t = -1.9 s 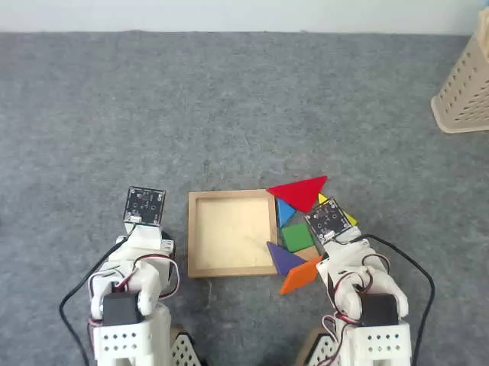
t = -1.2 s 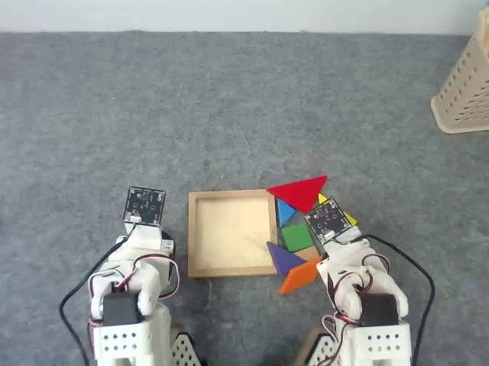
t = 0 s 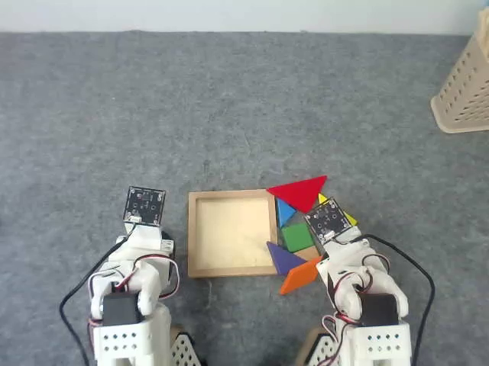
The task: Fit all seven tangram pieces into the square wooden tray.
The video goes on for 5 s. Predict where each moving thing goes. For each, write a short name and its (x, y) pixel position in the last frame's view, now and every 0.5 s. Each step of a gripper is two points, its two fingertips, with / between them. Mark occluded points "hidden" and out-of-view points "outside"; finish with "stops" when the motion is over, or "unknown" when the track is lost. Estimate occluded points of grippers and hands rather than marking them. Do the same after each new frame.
right gripper: (333, 255)/(342, 251) (333, 255)/(342, 251) (333, 255)/(342, 251) (333, 255)/(342, 251) (342, 249)/(351, 245) (336, 228)/(345, 224) (326, 217)/(340, 210) (323, 226)/(348, 214) (323, 219)/(353, 210) (329, 214)/(354, 208) (329, 218)/(349, 213)

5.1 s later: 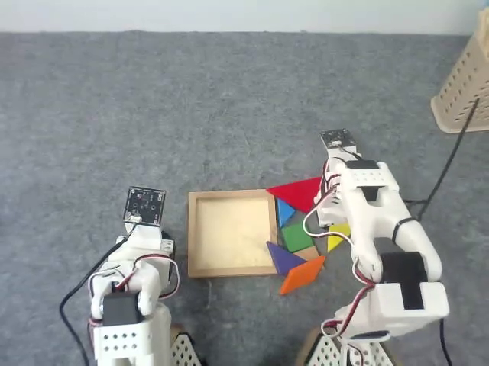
yellow large triangle: (338, 222) (307, 221) (277, 220) (250, 221) (236, 226) (225, 231) (228, 232) (228, 232) (239, 223) (236, 221) (229, 220)
red large triangle: (300, 192) (300, 192) (300, 192) (300, 192) (300, 192) (300, 192) (300, 192) (303, 195) hidden hidden (320, 183)
square wooden tray: (233, 233) (233, 233) (233, 233) (233, 233) (233, 233) (233, 233) (233, 233) (233, 233) (243, 225) (247, 222) (248, 221)
blue small triangle: (284, 212) (284, 212) (284, 212) (284, 212) (284, 212) (284, 212) hidden hidden hidden hidden (303, 210)
purple medium triangle: (283, 259) (283, 259) (283, 259) (283, 259) (283, 259) (283, 259) (283, 259) (283, 259) (287, 255) (289, 253) (291, 253)
right gripper: (329, 219)/(348, 214) (297, 220)/(315, 213) (265, 222)/(282, 212) (236, 224)/(253, 212) (223, 230)/(241, 217) (217, 231)/(235, 219) (239, 216)/(257, 205) (251, 219)/(266, 209) (268, 215)/(281, 208) (265, 213)/(277, 205) (257, 211)/(268, 204)

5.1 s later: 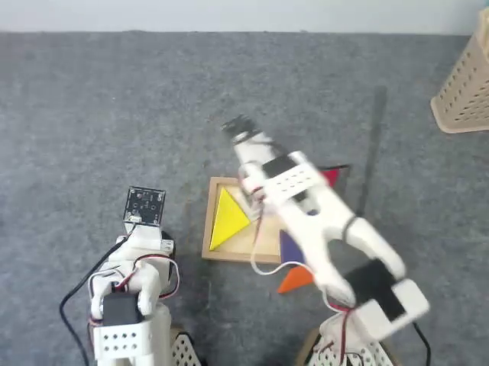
blue small triangle: (303, 210) (303, 210) (303, 207) (304, 201) (305, 194) (305, 194) (305, 194) (303, 195) (301, 195) (300, 195) hidden
right gripper: (255, 211)/(267, 204) (304, 203)/(313, 194) (308, 206)/(316, 197) (317, 198)/(325, 186) (326, 191)/(335, 176) (333, 193)/(339, 171) (335, 195)/(341, 171) (334, 198)/(342, 177) (331, 202)/(343, 184) (349, 204)/(364, 198) (313, 201)/(328, 189)

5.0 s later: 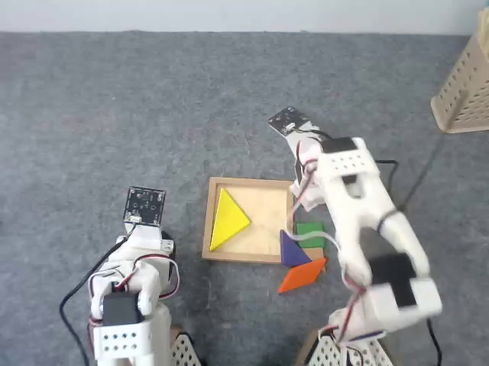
red large triangle: hidden (335, 186) (348, 182) (351, 181) (352, 182) (353, 184) (352, 186) (352, 187) (354, 188) (355, 188) (347, 185)
right gripper: (313, 201)/(328, 189) (318, 191)/(338, 179) (331, 192)/(355, 177) (334, 191)/(359, 174) (334, 193)/(360, 175) (333, 193)/(359, 176) (330, 195)/(356, 177) (330, 196)/(355, 178) (334, 193)/(358, 178) (338, 191)/(358, 179) (329, 182)/(347, 171)

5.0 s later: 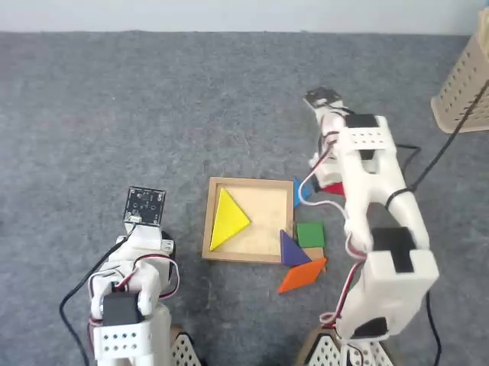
red large triangle: (347, 185) (296, 224) (295, 224) (290, 220) (270, 203) (255, 199) hidden hidden (251, 197) stops
right gripper: (329, 182)/(347, 171) (257, 206)/(271, 191) (281, 200)/(297, 187) (286, 226)/(303, 211) (266, 210)/(282, 195) (249, 205)/(265, 190) (242, 219)/(257, 205) (244, 224)/(257, 211) (253, 216)/(265, 205) (251, 211)/(264, 201) (294, 223)/(307, 214)

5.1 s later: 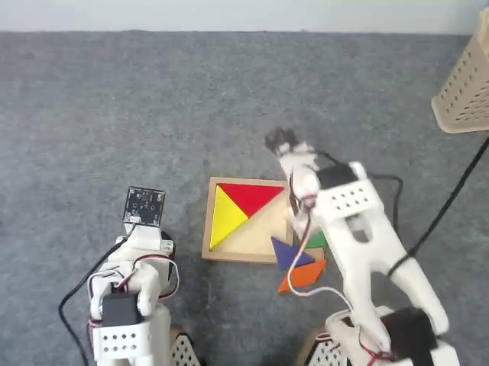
green square: (310, 235) hidden hidden (317, 211) (317, 211) (317, 211) (317, 211) (317, 211) (317, 211) (317, 211) hidden
purple medium triangle: (289, 255) (289, 255) hidden (302, 231) (301, 231) (299, 228) (299, 227) (298, 227) (298, 227) hidden (295, 226)
orange parallelogram: (302, 276) (302, 276) (301, 273) (330, 239) (330, 239) (329, 238) (314, 232) (289, 223) (272, 218) (280, 214) (295, 207)
tan small triangle: (314, 254) hidden hidden hidden hidden hidden hidden hidden (350, 237) hidden hidden
right gripper: (305, 226)/(318, 217) (303, 271)/(316, 260) (300, 282)/(311, 271) (332, 242)/(343, 231) (320, 243)/(338, 229) (320, 245)/(338, 229) (303, 237)/(322, 222) (275, 222)/(295, 211) (257, 213)/(278, 204) (267, 207)/(287, 200) (283, 197)/(303, 192)

